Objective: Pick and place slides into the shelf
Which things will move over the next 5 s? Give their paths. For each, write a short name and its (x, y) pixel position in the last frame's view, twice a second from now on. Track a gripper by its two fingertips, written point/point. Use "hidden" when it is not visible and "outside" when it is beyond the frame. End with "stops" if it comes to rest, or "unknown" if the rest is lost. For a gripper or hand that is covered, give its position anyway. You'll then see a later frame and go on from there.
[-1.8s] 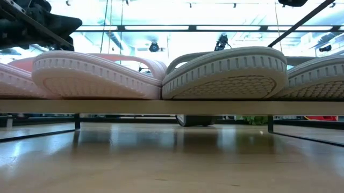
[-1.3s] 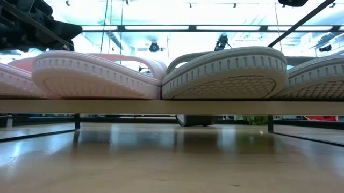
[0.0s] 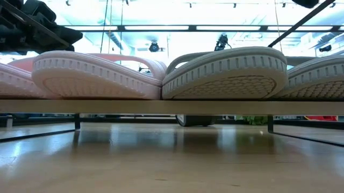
robot's right gripper: outside (290, 14)/(290, 15) (296, 16)/(296, 16) (293, 21)/(293, 21) (287, 28)/(287, 28) (280, 31)/(280, 31) (277, 34)/(277, 34) (275, 31)/(275, 31) (278, 30)/(278, 30) (280, 36)/(280, 36) (283, 35)/(283, 35)

